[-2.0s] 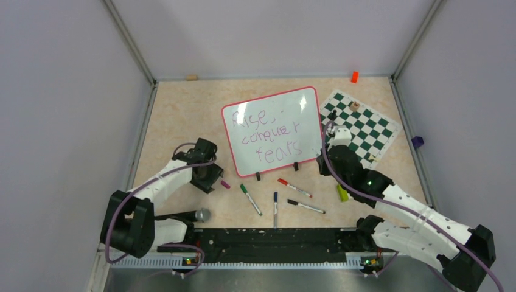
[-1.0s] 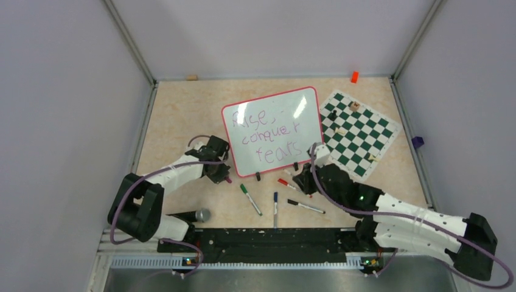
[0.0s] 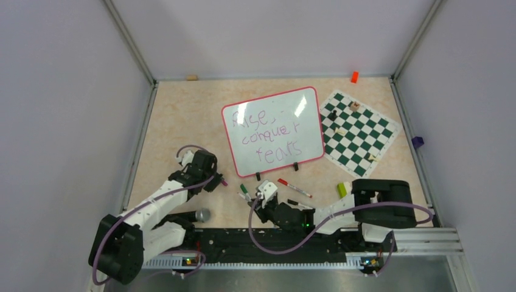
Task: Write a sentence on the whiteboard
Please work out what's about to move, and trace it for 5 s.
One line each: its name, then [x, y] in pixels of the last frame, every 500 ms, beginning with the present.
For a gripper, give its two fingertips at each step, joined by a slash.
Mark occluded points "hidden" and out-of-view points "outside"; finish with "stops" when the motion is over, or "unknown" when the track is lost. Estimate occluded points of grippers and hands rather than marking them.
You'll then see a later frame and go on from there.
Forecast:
white marker with purple tip: [251, 202] [244, 199] [241, 198] [239, 198] [240, 198] stops
robot's right gripper: [249, 201]/[250, 200] [243, 198]/[244, 197] [239, 196]/[240, 195] [238, 198]/[239, 197] [238, 198]/[239, 197] [238, 195]/[239, 195] stops

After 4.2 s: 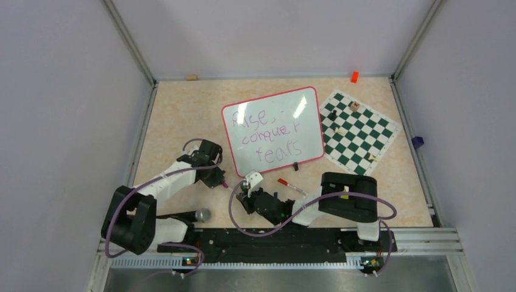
purple marker cap: [224, 184] [225, 183] [226, 183] [227, 182] [232, 185] [238, 188] [245, 191] [241, 190] [237, 188] [232, 199] [227, 216]
white marker with purple tip: [239, 195] [240, 194] [241, 194] [241, 193] [247, 196] [252, 199] [258, 202] [255, 199] [251, 194] [247, 203] [243, 219]
robot's left gripper: [222, 182]/[222, 182] [222, 182]/[222, 182] [222, 182]/[222, 182] [226, 181]/[226, 181] [234, 181]/[234, 181] [238, 184]/[238, 184] [244, 189]/[244, 189] [234, 188]/[234, 188] [225, 190]/[236, 171] [205, 165]/[224, 153] [183, 152]/[207, 147]
robot's right gripper: [237, 194]/[239, 193] [237, 194]/[238, 193] [236, 193]/[237, 192] [237, 190]/[238, 189] [243, 187]/[244, 186] [246, 191]/[247, 189] [243, 193]/[258, 182] [257, 186]/[273, 175] [297, 176]/[316, 171] [326, 150]/[352, 153] [362, 143]/[385, 154]

